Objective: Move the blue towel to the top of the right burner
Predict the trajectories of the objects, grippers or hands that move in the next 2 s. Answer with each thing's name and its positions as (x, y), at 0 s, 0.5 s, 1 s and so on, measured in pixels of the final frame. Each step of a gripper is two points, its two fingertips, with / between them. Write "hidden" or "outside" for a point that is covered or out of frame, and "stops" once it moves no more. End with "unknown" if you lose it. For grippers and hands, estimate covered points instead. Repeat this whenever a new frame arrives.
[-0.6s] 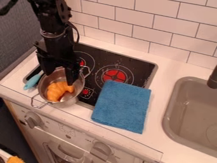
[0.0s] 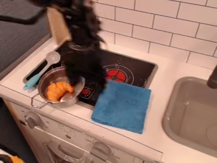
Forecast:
blue towel: (122, 106) (123, 105) (123, 104) (130, 86) (135, 68)
black robot gripper: (74, 85)/(100, 93) (91, 89)/(115, 99) (108, 94)/(130, 105) (123, 75)/(144, 85) (136, 58)/(157, 66)

